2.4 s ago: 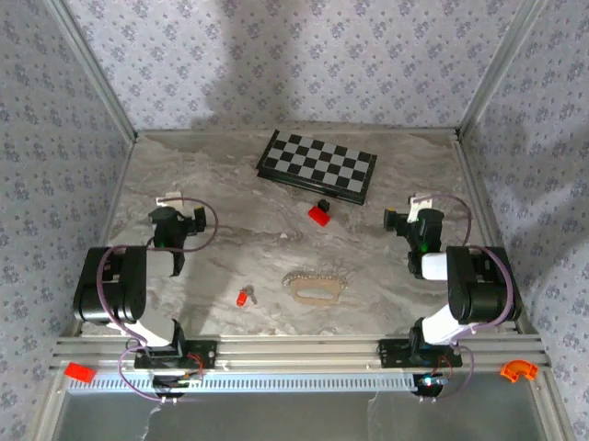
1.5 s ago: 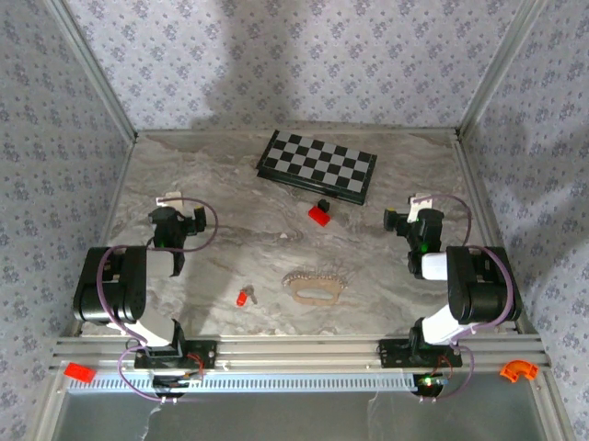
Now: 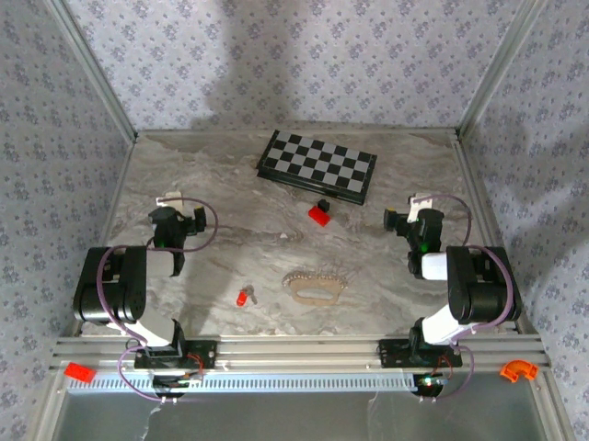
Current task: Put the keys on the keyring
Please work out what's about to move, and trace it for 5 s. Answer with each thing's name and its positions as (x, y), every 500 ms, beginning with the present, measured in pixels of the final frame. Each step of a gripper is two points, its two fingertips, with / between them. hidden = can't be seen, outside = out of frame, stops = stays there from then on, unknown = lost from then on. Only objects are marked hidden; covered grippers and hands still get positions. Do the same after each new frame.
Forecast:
robot's left gripper: (163, 212)/(195, 208) (163, 212)/(195, 208) (163, 212)/(195, 208) (163, 212)/(195, 208) (163, 205)/(195, 202) (173, 214)/(205, 207) (217, 232)/(244, 230) (264, 265)/(282, 274) (285, 275)/(297, 285) (284, 280)/(292, 288) (285, 280)/(290, 287)
robot's right gripper: (393, 209)/(424, 211) (393, 209)/(424, 211) (393, 209)/(424, 211) (393, 209)/(424, 210) (387, 204)/(420, 203) (368, 191)/(403, 191) (313, 238)/(343, 225) (318, 258)/(345, 251) (341, 250)/(366, 251) (346, 253)/(370, 254) (351, 249)/(375, 253)

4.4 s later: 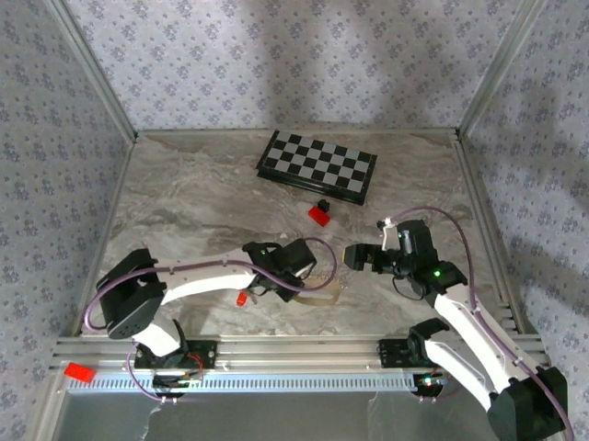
metal keyring plate with rings: (315, 288) (315, 288) (315, 288) (315, 288) (315, 288) (316, 287) (318, 287) (319, 287) (294, 274) (304, 274) (318, 279)
robot's left gripper: (285, 278)/(294, 287) (285, 280)/(291, 287) (284, 283)/(288, 288) (284, 279)/(287, 284) (285, 281)/(289, 286) (283, 279)/(286, 284) (285, 282)/(285, 282) (290, 279)/(290, 279) (298, 268)/(298, 268) (301, 257)/(301, 257) (308, 261)/(308, 262)
robot's right gripper: (345, 253)/(369, 255) (350, 249)/(374, 252) (354, 248)/(378, 252) (357, 248)/(381, 253) (359, 248)/(383, 254) (359, 248)/(383, 253) (360, 247)/(384, 253) (360, 246)/(384, 250) (352, 241)/(369, 234) (329, 266)/(333, 251) (322, 276)/(322, 264)

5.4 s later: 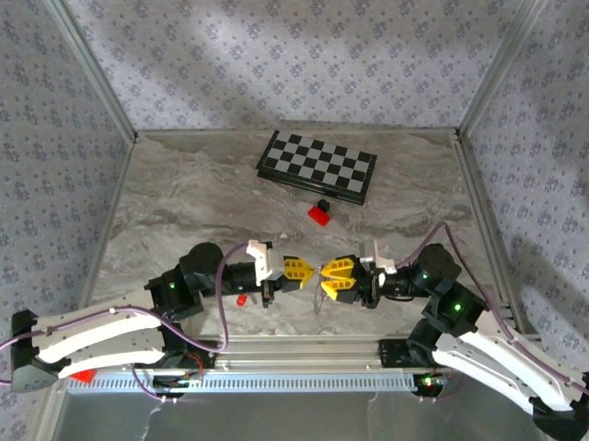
metal keyring plate with rings: (320, 289) (320, 288) (320, 288) (321, 292) (322, 291) (317, 283) (315, 281) (312, 282) (307, 283) (314, 288) (313, 288)
robot's left gripper: (313, 270)/(313, 270) (314, 270)/(314, 271) (313, 271)/(313, 271) (316, 272)/(316, 272) (316, 270)/(316, 270) (301, 255)/(308, 277) (304, 265)/(308, 283) (307, 267)/(309, 278) (308, 272)/(309, 278) stops
robot's right gripper: (321, 283)/(321, 272) (324, 281)/(325, 270) (323, 278)/(324, 267) (320, 277)/(321, 269) (321, 272)/(321, 271) (321, 266)/(321, 265) (321, 266)/(321, 266) (318, 274)/(318, 273) (317, 277)/(317, 277) (316, 279)/(316, 278) (322, 279)/(325, 265)

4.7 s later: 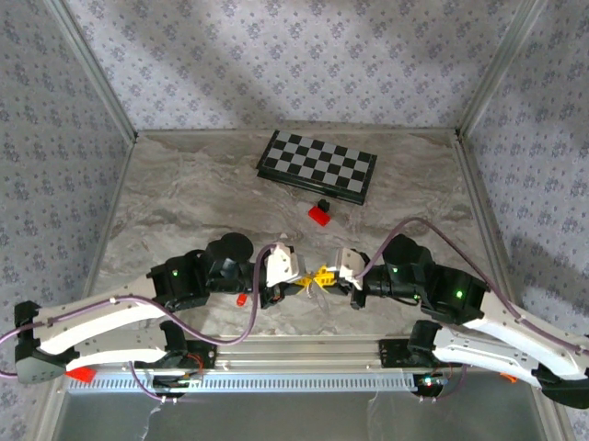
metal keyring plate with rings: (317, 289) (311, 288) (305, 287) (299, 286) (304, 289) (308, 290) (316, 287) (309, 291) (305, 286) (300, 290) (308, 289)
robot's left gripper: (309, 278)/(309, 279) (308, 271)/(308, 272) (309, 266)/(309, 267) (312, 267)/(312, 267) (313, 270)/(313, 271) (313, 274)/(313, 274) (300, 262)/(304, 274) (298, 266)/(301, 278) (305, 273)/(306, 276) (306, 274)/(306, 274) (312, 272)/(312, 273)
robot's right gripper: (315, 278)/(316, 278) (326, 275)/(329, 266) (317, 272)/(319, 267) (313, 274)/(315, 265) (315, 274)/(315, 274) (315, 277)/(315, 276) (315, 270)/(315, 269) (311, 276)/(311, 275) (309, 280)/(309, 280) (313, 282)/(315, 271) (316, 279)/(318, 269)

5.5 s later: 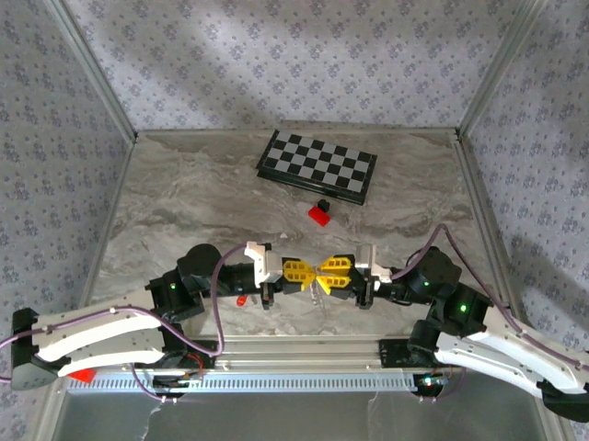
metal keyring plate with rings: (315, 288) (310, 290) (307, 283) (304, 289) (304, 294) (303, 292) (293, 294) (278, 299) (268, 303) (251, 306) (246, 307)
robot's left gripper: (315, 272)/(315, 272) (314, 271)/(315, 274) (304, 270)/(306, 279) (303, 273)/(304, 279) (304, 276)/(304, 277) (301, 275)/(301, 276) (291, 276)/(291, 277) (273, 282)/(273, 283) (263, 284)/(263, 285) (252, 284)/(252, 285) (245, 284)/(245, 285)
robot's right gripper: (316, 278)/(317, 269) (316, 275)/(316, 274) (311, 275)/(311, 274) (309, 281)/(309, 280) (308, 281)/(309, 280) (312, 291)/(314, 266) (318, 262)/(329, 236) (292, 253)/(308, 237) (268, 282)/(277, 268) (246, 288)/(253, 276) (239, 292)/(245, 280)

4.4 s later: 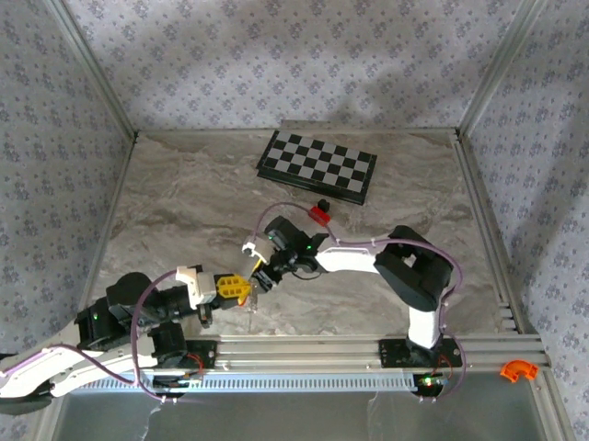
key with red tag: (246, 296) (246, 296) (246, 296) (246, 297) (248, 298) (274, 287) (300, 284) (306, 286) stops
robot's right gripper: (248, 286)/(255, 273) (240, 291)/(245, 280) (241, 294)/(245, 284) (244, 293)/(245, 288) (245, 290)/(245, 289) (282, 279)/(283, 278) (311, 287)/(311, 286) (318, 293)/(321, 291) (319, 286)/(329, 280) (311, 291)/(317, 286) (316, 294)/(320, 290)

